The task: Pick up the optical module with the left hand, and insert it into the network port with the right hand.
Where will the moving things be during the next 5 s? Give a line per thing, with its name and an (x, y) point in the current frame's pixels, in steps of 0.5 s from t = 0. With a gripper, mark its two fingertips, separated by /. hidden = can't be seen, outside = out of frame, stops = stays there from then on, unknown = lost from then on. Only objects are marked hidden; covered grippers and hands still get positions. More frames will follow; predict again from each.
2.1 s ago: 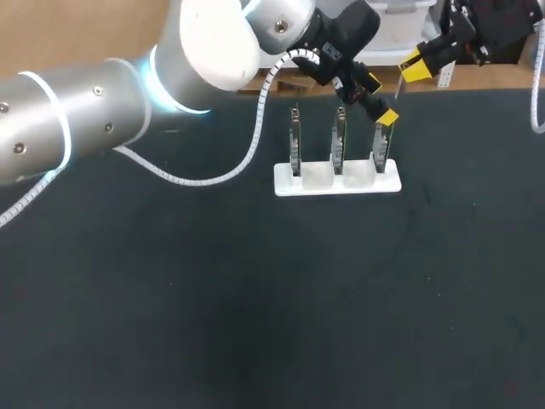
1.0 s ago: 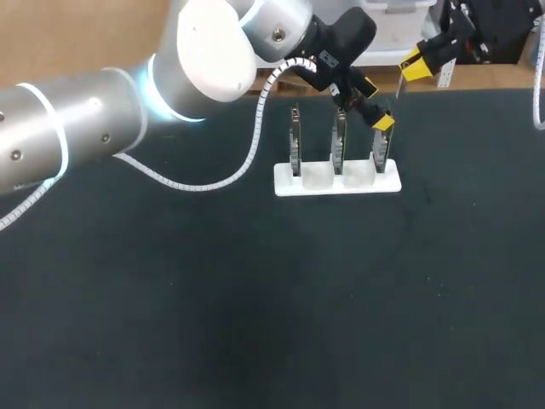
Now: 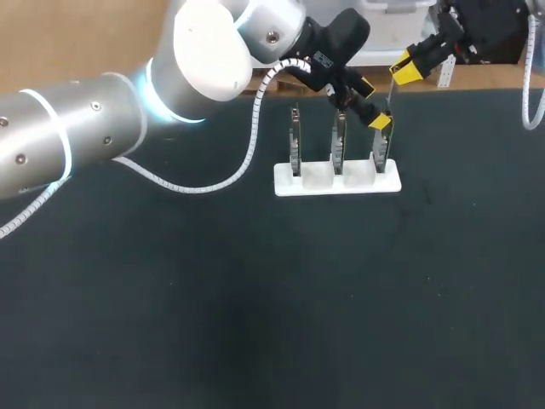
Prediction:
small silver optical module: (393, 87) (390, 91) (390, 95) stops
robot's right gripper: (395, 78)/(393, 74) (391, 84)/(389, 79) (391, 87)/(389, 83) (393, 89)/(391, 85) (392, 90)/(389, 86) (393, 91)/(391, 87) (392, 88)/(390, 84) (392, 89)/(390, 85) (394, 84)/(392, 80) (396, 84)/(394, 80) (398, 88)/(396, 84)

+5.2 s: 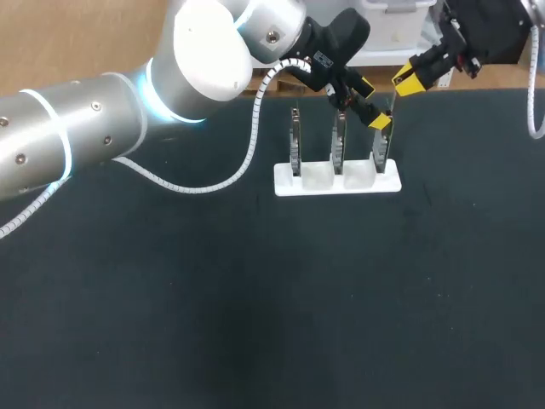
small silver optical module: (394, 95) (392, 96) (390, 96) (388, 97) (388, 100) (388, 103) (388, 107) stops
robot's right gripper: (398, 89)/(396, 85) (396, 88)/(395, 83) (395, 91)/(393, 86) (393, 91)/(391, 86) (392, 93)/(390, 89) (392, 97)/(391, 93) (392, 102)/(390, 98) (391, 106)/(389, 100) (401, 105)/(393, 80) (410, 102)/(405, 78) (411, 91)/(411, 88)

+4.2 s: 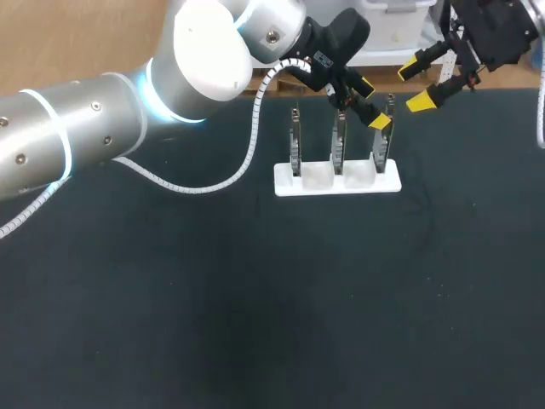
small silver optical module: (388, 111) (388, 111) (388, 111) (388, 111) (388, 111) (387, 115) (387, 118) stops
robot's right gripper: (409, 105)/(401, 77) (412, 99)/(409, 83) (407, 88)/(407, 88) (393, 85)/(393, 85) (387, 88)/(387, 88) (387, 94)/(387, 94) (386, 100)/(386, 100) (387, 103)/(387, 103) (386, 106)/(386, 106) (386, 104)/(385, 103) (395, 86)/(394, 86)

